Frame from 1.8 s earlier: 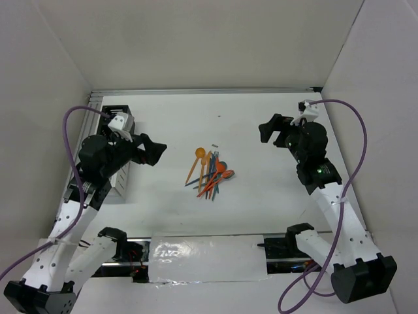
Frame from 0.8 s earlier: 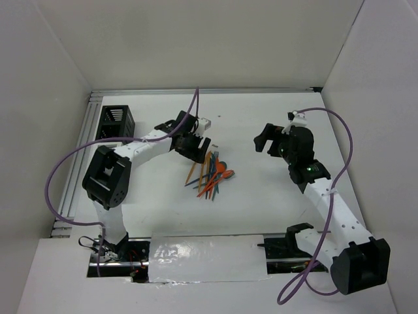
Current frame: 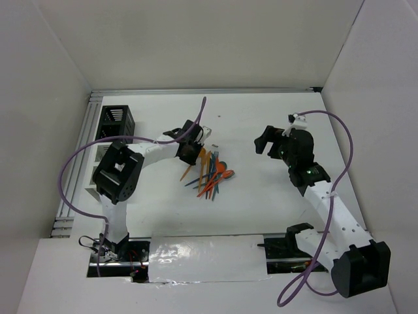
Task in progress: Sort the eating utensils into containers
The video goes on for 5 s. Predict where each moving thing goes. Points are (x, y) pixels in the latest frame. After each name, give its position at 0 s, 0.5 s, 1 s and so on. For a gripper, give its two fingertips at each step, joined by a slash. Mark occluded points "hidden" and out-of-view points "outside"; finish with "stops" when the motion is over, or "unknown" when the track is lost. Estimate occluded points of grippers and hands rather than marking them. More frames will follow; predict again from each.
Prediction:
yellow-orange spoon: (194, 163) (164, 119) (117, 98) (105, 95) (107, 108) stops
yellow-orange fork: (202, 172) (202, 172) (202, 172) (202, 172) (202, 172) (202, 172) (202, 172) (202, 172) (196, 170) (158, 119) (118, 84)
robot's left gripper: (192, 163)/(194, 164) (164, 120)/(165, 121) (109, 87)/(111, 87) (102, 94)/(103, 94) (99, 96)/(112, 98) (123, 66)/(140, 77) (194, 148)/(205, 151) (195, 164)/(205, 166) (200, 165)/(201, 165) (185, 138)/(186, 138) (116, 76)/(117, 76)
robot's right gripper: (256, 140)/(276, 143) (252, 138)/(271, 141) (242, 124)/(260, 126) (228, 129)/(246, 128) (215, 128)/(234, 126) (217, 126)/(237, 124) (239, 125)/(259, 129) (247, 133)/(267, 137) (248, 134)/(269, 139) (245, 135)/(266, 139) (235, 132)/(254, 134)

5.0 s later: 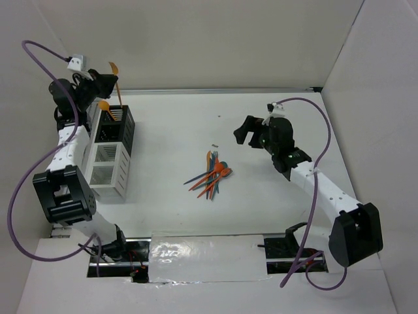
yellow-orange fork: (118, 84) (119, 92) (121, 101) (122, 108) (122, 108) (122, 108) (122, 108) (122, 108) (122, 108) hidden (122, 108)
blue spoon: (204, 175) (204, 175) (204, 175) (204, 175) (204, 175) (204, 175) (204, 175) (204, 173) (198, 169) (158, 130) (114, 108)
teal spoon: (219, 178) (219, 178) (219, 178) (219, 178) (219, 178) (219, 178) (219, 178) (220, 178) (222, 173) stops
robot's left gripper: (116, 76)/(117, 76) (111, 88)/(112, 88) (110, 98)/(114, 99) (91, 85)/(109, 88) (188, 128)/(199, 138) (191, 159)/(198, 168) (194, 175)/(198, 180) (201, 171)/(204, 175) (207, 168)/(207, 168) (165, 126)/(165, 126) (106, 103)/(106, 103)
robot's right gripper: (235, 132)/(254, 134) (226, 138)/(245, 138) (212, 140)/(231, 138) (207, 131)/(226, 130) (236, 137)/(257, 142) (251, 135)/(272, 141) (253, 136)/(274, 142) (255, 135)/(275, 141) (254, 135)/(274, 141) (248, 136)/(268, 142) (235, 135)/(253, 139)

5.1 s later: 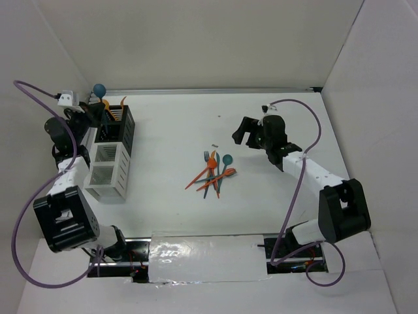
blue spoon: (102, 105) (103, 115) (104, 128) hidden (103, 130) (103, 130) (103, 130) hidden (103, 130) stops
red-orange spoon: (203, 171) (203, 171) (203, 171) (203, 171) (203, 171) (203, 171) (199, 167) (130, 116) (98, 129) (95, 137) (115, 146)
robot's left gripper: (102, 103)/(102, 103) (103, 113)/(103, 113) (90, 111)/(108, 113) (161, 108)/(175, 122) (192, 161)/(200, 171) (200, 168)/(205, 174) (205, 163)/(205, 163) (118, 103)/(118, 103) (95, 125)/(95, 125) (91, 133)/(92, 133) (71, 122)/(91, 119)
robot's right gripper: (233, 135)/(251, 139) (227, 132)/(245, 132) (221, 131)/(238, 131) (227, 139)/(246, 142) (240, 148)/(259, 153) (243, 151)/(263, 155) (244, 151)/(264, 156) (241, 149)/(261, 154) (236, 151)/(256, 154) (236, 148)/(255, 151) (236, 147)/(255, 149)

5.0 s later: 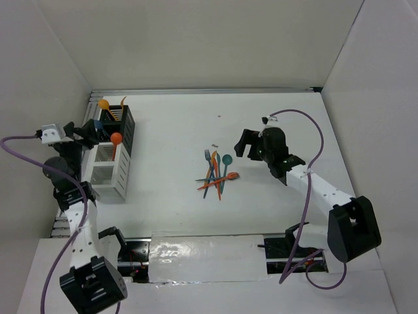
red-orange fork: (221, 181) (221, 181) (221, 181) (220, 178) (218, 175) (209, 153) (206, 156) (208, 156) (212, 156) (218, 156) (223, 156)
teal fork: (218, 179) (218, 179) (218, 179) (219, 177) (219, 173) (209, 151) (206, 154) (208, 153) (207, 153) stops
robot's left gripper: (71, 122)/(91, 119) (148, 116)/(163, 134) (208, 166)/(213, 182) (215, 170)/(219, 180) (217, 175)/(218, 176) (206, 154)/(207, 155) (205, 160)/(205, 161) (207, 160)/(208, 160) (208, 159)/(209, 160) (208, 160)/(209, 161) (206, 157)/(207, 158)
robot's right gripper: (236, 147)/(255, 149) (237, 146)/(256, 149) (245, 149)/(264, 154) (248, 150)/(268, 155) (249, 149)/(268, 155) (236, 150)/(253, 153) (223, 149)/(237, 151) (215, 149)/(229, 152) (217, 148)/(225, 150) (218, 147)/(223, 148) (226, 138)/(230, 139)

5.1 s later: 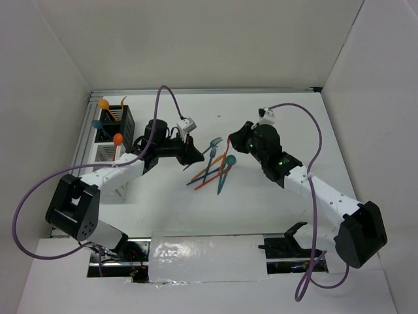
red-orange fork: (225, 156) (234, 179) (242, 200) (246, 207) stops
teal fork: (204, 152) (159, 145) (109, 137) (95, 135) (81, 146) (76, 147) (74, 152) (87, 163) (98, 171) stops
robot's left gripper: (203, 157)/(204, 158) (166, 135)/(167, 136) (101, 137)/(103, 137) (99, 140)/(101, 140) (85, 151)/(87, 150) (81, 150)/(83, 149) (81, 156)/(82, 155) (89, 166)/(93, 163) (83, 165)/(99, 156) (98, 111)/(123, 118) (145, 144)/(159, 152)
robot's right gripper: (230, 136)/(231, 136) (235, 134)/(237, 134) (234, 143)/(237, 144) (236, 144)/(239, 145) (237, 142)/(239, 143) (237, 142)/(240, 142) (238, 144)/(240, 144) (238, 145)/(241, 146) (238, 145)/(241, 146) (241, 148)/(247, 150) (248, 173)/(260, 178)

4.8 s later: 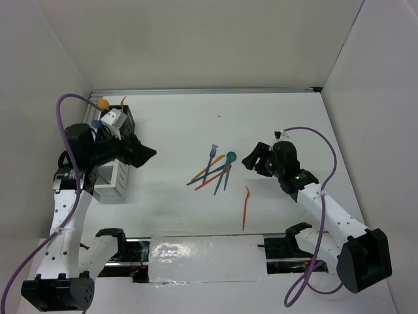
red-orange fork: (246, 207) (246, 207) (246, 207) (246, 206) (227, 176) (214, 166) (195, 148) (128, 130) (102, 137) (107, 147) (109, 148)
robot's left gripper: (140, 141)/(155, 149) (147, 145)/(161, 153) (155, 152)/(168, 158) (167, 159)/(179, 167) (197, 173)/(207, 180) (216, 162)/(221, 166) (210, 148)/(210, 149) (116, 107)/(117, 107) (102, 132)/(104, 132) (89, 131)/(106, 131) (125, 113)/(141, 125)
robot's right gripper: (243, 160)/(255, 165) (250, 179)/(264, 184) (246, 189)/(257, 191) (249, 191)/(249, 191) (230, 155)/(230, 155) (215, 150)/(215, 150) (215, 132)/(232, 135) (234, 137)/(254, 143) (229, 146)/(248, 152) (228, 147)/(246, 153) (233, 156)/(251, 162)

